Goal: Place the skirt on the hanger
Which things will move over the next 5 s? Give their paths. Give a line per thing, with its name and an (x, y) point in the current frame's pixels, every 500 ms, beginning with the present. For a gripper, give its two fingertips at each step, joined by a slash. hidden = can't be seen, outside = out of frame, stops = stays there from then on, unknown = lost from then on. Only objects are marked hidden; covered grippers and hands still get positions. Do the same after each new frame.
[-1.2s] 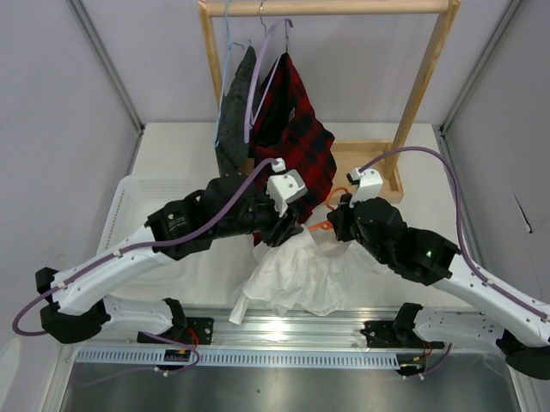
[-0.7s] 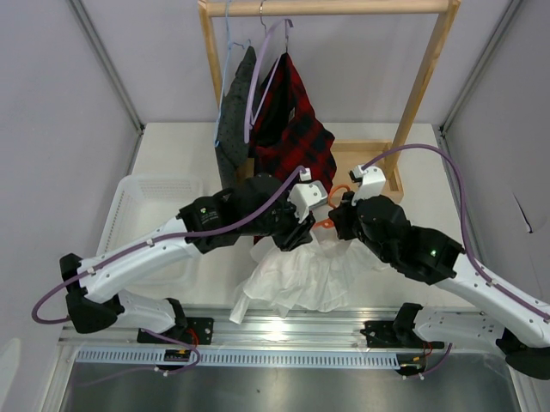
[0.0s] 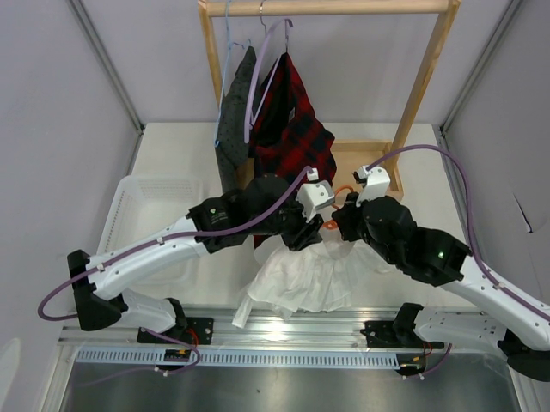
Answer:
white ruffled skirt: (313, 270) (315, 266) (309, 255) (308, 250) (308, 243) (313, 207) (324, 161) (325, 114) (336, 97) (333, 88) (330, 85)
orange plastic hanger: (334, 220) (332, 218) (321, 207) (317, 204) (316, 199) (313, 157) (315, 109) (313, 62) (315, 40) (311, 30) (307, 25)
robot's left gripper: (315, 227)/(321, 239) (316, 230)/(317, 231) (302, 222)/(303, 223) (298, 218)/(299, 220) (297, 215)/(298, 217) (296, 176)/(298, 177) (306, 127)/(308, 128) (303, 88)/(305, 89) (307, 66)/(309, 67) (306, 54)/(308, 55) (300, 49)/(302, 50)
robot's right gripper: (335, 213)/(335, 213) (335, 212)/(335, 212) (342, 197)/(362, 196) (360, 200)/(364, 200) (374, 196)/(377, 197) (377, 172)/(399, 177) (381, 152)/(403, 158) (379, 149)/(400, 154) (376, 145)/(397, 149) stops

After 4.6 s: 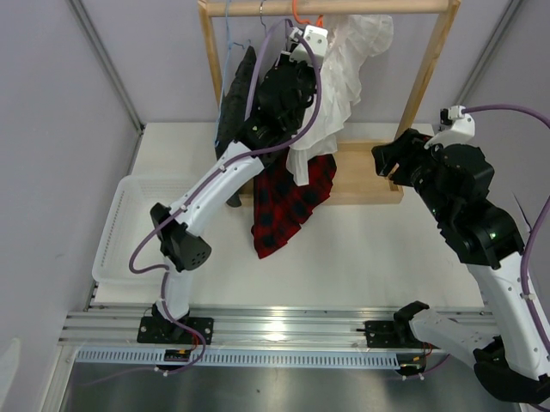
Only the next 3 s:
white ruffled skirt: (332, 87) (330, 84) (330, 87) (319, 96) (311, 104) (308, 107) (304, 108)
orange plastic hanger: (310, 28) (307, 25) (310, 28) (307, 31) (304, 34) (304, 40) (302, 42)
robot's left gripper: (305, 53)/(307, 53) (300, 50)/(302, 50) (303, 54)/(305, 55) (304, 59)/(306, 60) (292, 53)/(309, 58) (274, 52)/(301, 59) (221, 141)/(246, 148)
robot's right gripper: (376, 147)/(396, 151) (376, 148)/(395, 152) (374, 150)/(393, 154) (374, 152)/(393, 156) (374, 152)/(392, 155) (373, 153)/(394, 157) (362, 175)/(390, 179)

